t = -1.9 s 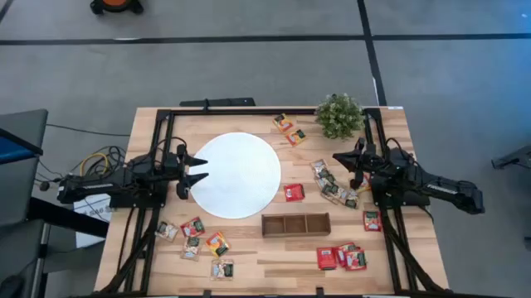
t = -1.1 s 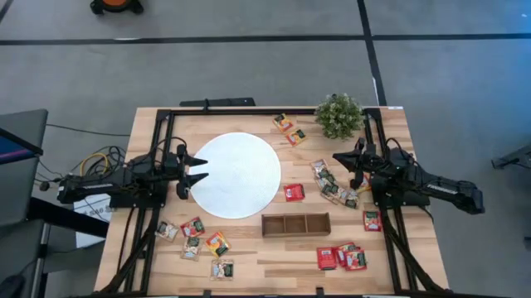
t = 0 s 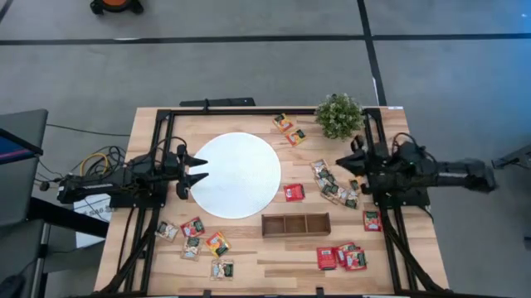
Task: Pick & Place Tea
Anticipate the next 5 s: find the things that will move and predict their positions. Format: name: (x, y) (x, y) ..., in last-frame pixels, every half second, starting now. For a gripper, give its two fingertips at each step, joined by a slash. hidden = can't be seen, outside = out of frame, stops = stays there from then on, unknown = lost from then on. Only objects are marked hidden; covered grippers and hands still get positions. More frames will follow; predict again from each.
wooden three-compartment box: (295, 224) (295, 224) (295, 224) (295, 224) (293, 222) (279, 209) (253, 189) (236, 178) (231, 180) stops
robot's left gripper: (208, 163)/(209, 174) (208, 163)/(209, 173) (208, 164)/(209, 174) (209, 166)/(208, 176) (209, 167)/(208, 177) (209, 168)/(208, 177) (206, 173)/(203, 183) (204, 178)/(199, 188) (204, 179)/(200, 189) (204, 179)/(200, 189) (204, 174)/(200, 185)
robot's right gripper: (334, 162)/(334, 162) (302, 200)/(302, 194) (313, 226)/(311, 214) (311, 217)/(311, 209) (308, 213)/(308, 212) (288, 192)/(288, 191) (257, 157)/(257, 156) (251, 171)/(251, 170) (242, 172)/(242, 168) (242, 164)/(242, 152) (274, 193)/(274, 186)

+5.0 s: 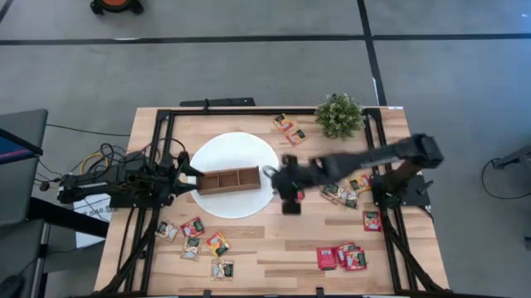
robot's left gripper: (204, 174)/(200, 185) (222, 181)/(220, 194) (230, 209)/(229, 221) (245, 247)/(242, 260) (226, 248)/(221, 256) (234, 241)/(229, 247) (235, 243)/(235, 243) (239, 228)/(239, 231) (243, 232)/(239, 241) (240, 229)/(240, 229) (250, 209)/(250, 209)
robot's right gripper: (274, 193)/(274, 186) (275, 221)/(274, 215) (278, 228)/(277, 222) (283, 239)/(281, 233) (283, 245)/(282, 239) (283, 248)/(282, 242) (283, 248)/(282, 242) (284, 248)/(282, 242) (284, 248)/(282, 242) (284, 248)/(282, 242) (270, 235)/(270, 229)

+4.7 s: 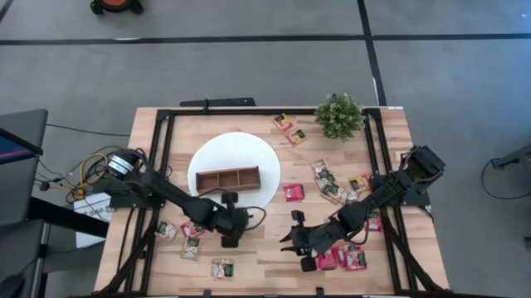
yellow tea packet: hidden hidden (247, 213) (247, 203) (248, 178) hidden hidden hidden (246, 172) hidden hidden
robot's left gripper: (243, 220)/(243, 220) (249, 205)/(249, 205) (247, 205)/(247, 205) (247, 206)/(247, 206) (222, 201)/(226, 208) (214, 203)/(217, 208) (215, 204)/(218, 209) stops
robot's right gripper: (280, 248)/(280, 242) (263, 229)/(265, 221) (251, 214)/(253, 207) (250, 211)/(250, 211) (257, 187)/(257, 187) (250, 172)/(250, 172) (248, 169)/(248, 169) (245, 173)/(246, 167) (244, 174)/(244, 163) (243, 172)/(243, 172) (253, 174)/(253, 174)

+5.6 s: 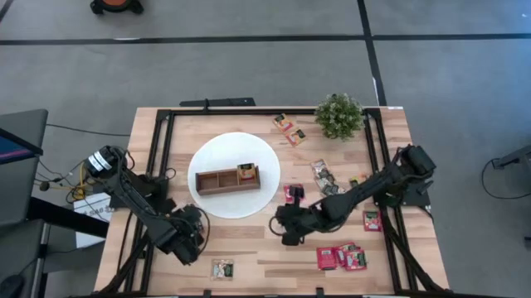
red tea packet: hidden (206, 228) (225, 228) hidden hidden hidden (231, 231) (235, 217) (238, 203) stops
beige tea packet: hidden hidden hidden (218, 247) (218, 247) (219, 247) (228, 249) stops
robot's left gripper: (183, 216)/(187, 221) (194, 222)/(199, 226) (233, 225)/(236, 231) (240, 223)/(238, 232) (235, 215)/(234, 224) (231, 221)/(231, 229) (231, 226)/(231, 226) (234, 211)/(234, 211) (235, 195)/(235, 195) stops
robot's right gripper: (276, 212)/(276, 212) (278, 224)/(278, 224) (278, 224)/(278, 224) (278, 224)/(278, 224) (279, 226)/(279, 226) (280, 228)/(280, 228) (280, 229)/(280, 228) (277, 230)/(277, 230) (260, 213)/(261, 206) (249, 201)/(251, 193) (237, 205)/(237, 203)

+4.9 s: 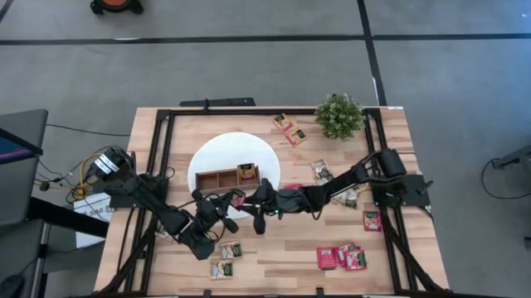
red tea packet: (236, 199) (239, 203) (241, 204) hidden hidden hidden hidden (230, 174) stops
robot's left gripper: (233, 193)/(233, 193) (235, 204)/(237, 208) (241, 202)/(242, 214) (249, 202)/(250, 211) (249, 201)/(249, 201) (226, 177)/(226, 177) (229, 175)/(229, 175) (232, 170)/(232, 170) (230, 165)/(231, 168) (226, 157)/(230, 166) (218, 172)/(220, 182)
robot's right gripper: (237, 206)/(238, 202) (245, 204)/(245, 204) (248, 208)/(248, 208) (249, 206)/(249, 206) (249, 206)/(249, 206) (257, 215)/(258, 205) (254, 219)/(255, 207) stops

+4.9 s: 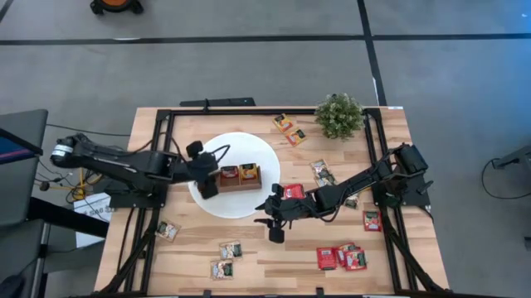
beige tea packet: (222, 270) (222, 270) (222, 270) (225, 260) (228, 249) (235, 230) (235, 227) (236, 225) (239, 224) (237, 219) (233, 212)
robot's left gripper: (219, 163)/(222, 173) (209, 221)/(210, 232) (221, 254)/(222, 265) (219, 258)/(220, 263) (218, 250)/(218, 250) (228, 228)/(228, 228) (228, 223)/(228, 223) (227, 225)/(228, 228) (239, 216)/(242, 230) (244, 219)/(244, 221) (213, 190)/(213, 190)
robot's right gripper: (255, 220)/(256, 210) (260, 220)/(260, 210) (260, 221)/(260, 212) (260, 225)/(261, 216) (261, 225)/(261, 216) (250, 234)/(250, 224) (238, 235)/(237, 224) (242, 223)/(242, 223) (243, 226)/(243, 226) (243, 226)/(243, 226) (254, 225)/(254, 217)

